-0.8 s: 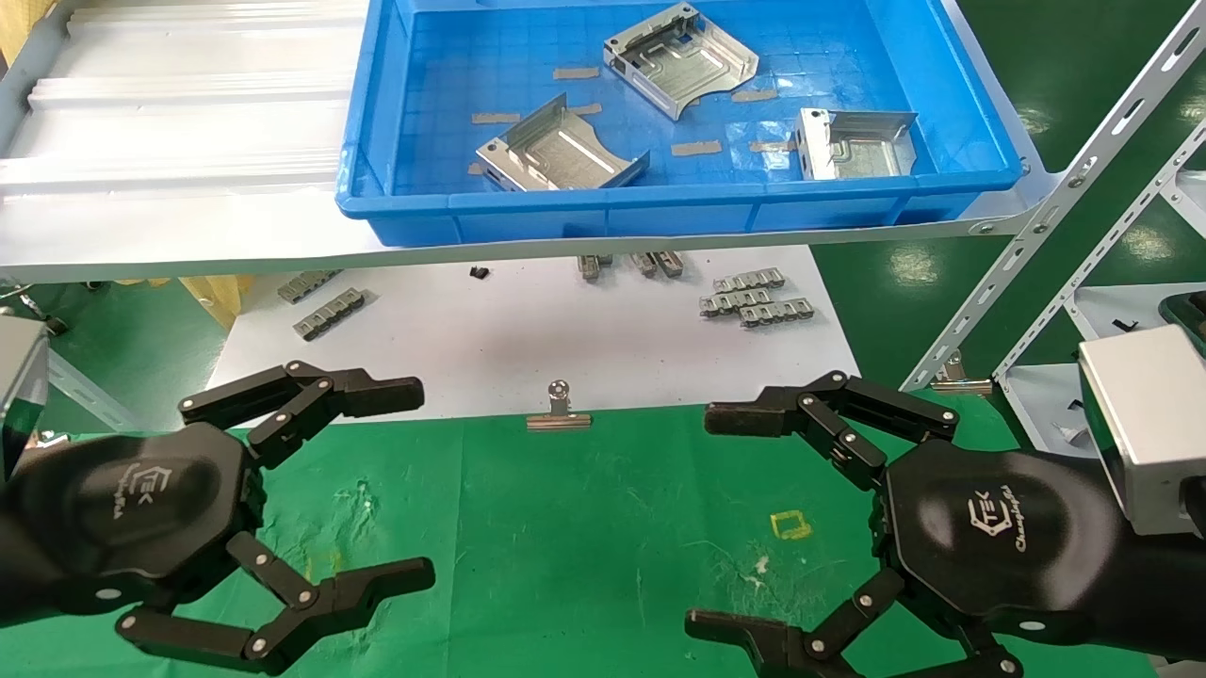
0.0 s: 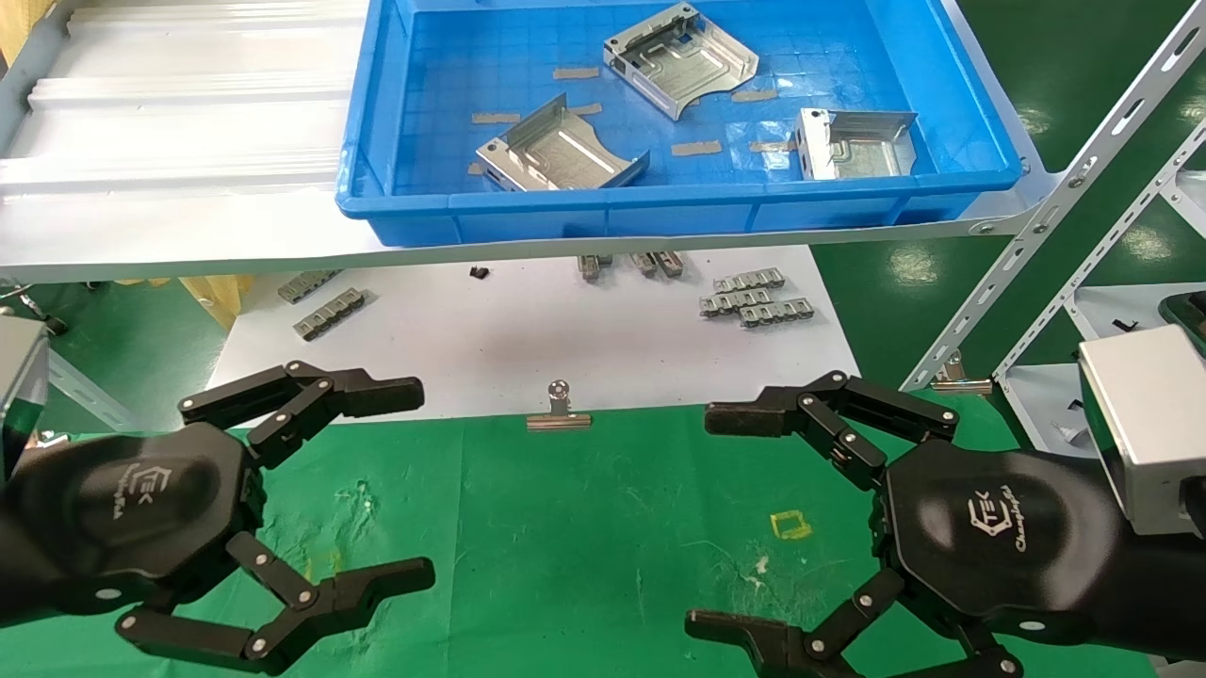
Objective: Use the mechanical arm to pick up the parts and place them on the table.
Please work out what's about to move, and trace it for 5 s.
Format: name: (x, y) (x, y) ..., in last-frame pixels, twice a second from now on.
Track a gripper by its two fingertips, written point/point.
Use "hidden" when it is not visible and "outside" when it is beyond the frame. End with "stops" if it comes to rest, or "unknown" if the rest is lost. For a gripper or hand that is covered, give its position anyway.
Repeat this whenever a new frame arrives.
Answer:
stamped metal bracket: (680, 58) (680, 58) (680, 58) (680, 58) (680, 58) (680, 58) (675, 47) (668, 32) (661, 18) (686, 121) (720, 252)
left gripper: (420, 394)/(432, 573) (432, 399)/(443, 557) (450, 426)/(460, 514) (458, 452)/(462, 480) (458, 455)/(461, 477) (458, 459)/(460, 473) (458, 460)/(460, 473) (458, 460)/(460, 473) (458, 460)/(460, 473) (455, 447)/(460, 489) (452, 430)/(460, 510)
right gripper: (707, 418)/(688, 623) (707, 418)/(688, 623) (707, 416)/(686, 622) (667, 89)/(599, 188) (668, 74)/(599, 147) (669, 59)/(599, 106) (659, 51)/(605, 83) (646, 44)/(613, 64) (634, 37)/(620, 45) (657, 160)/(651, 167) (690, 315)/(688, 325)

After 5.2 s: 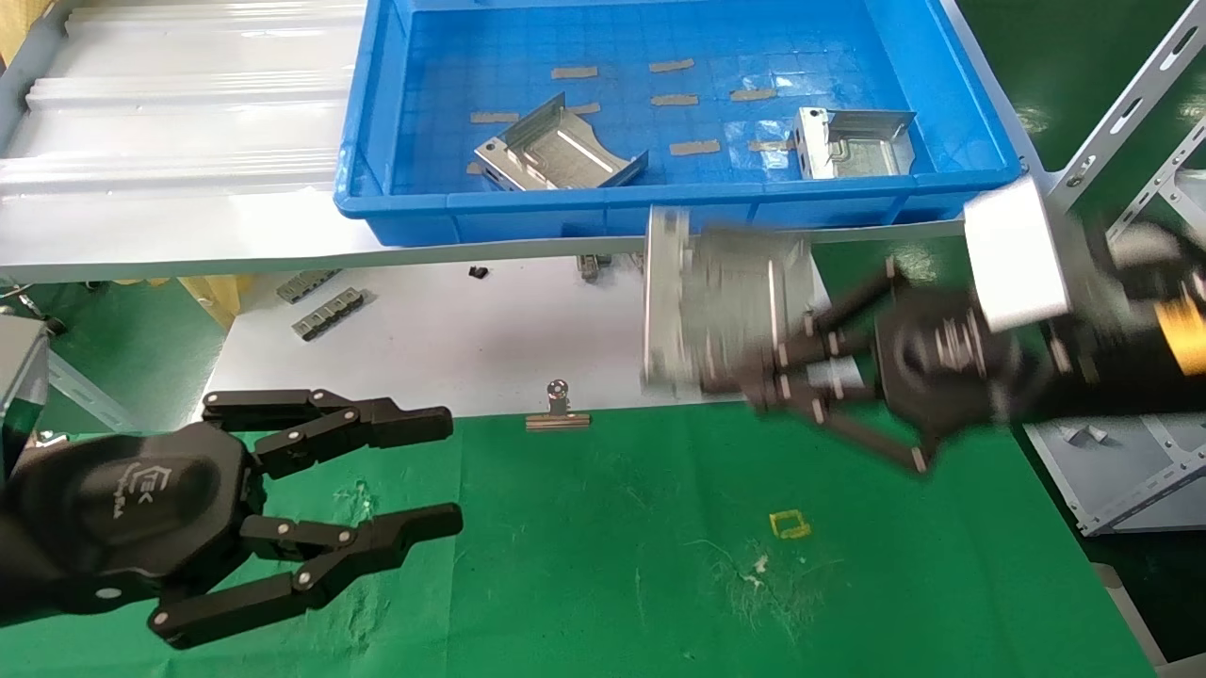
stamped metal bracket: (733, 305) (788, 522) (803, 522) stops
left gripper: (450, 424)/(460, 518) (431, 400)/(442, 556) (420, 394)/(432, 573) stops
right gripper: (703, 377)/(703, 388) (784, 592)/(784, 601) (797, 579)/(797, 587) (799, 576)/(799, 584) (793, 571)/(793, 580) (791, 503)/(801, 561) (768, 466)/(772, 558) (745, 429)/(743, 554) (726, 416)/(717, 560) (709, 409)/(692, 569) (705, 414)/(686, 599)

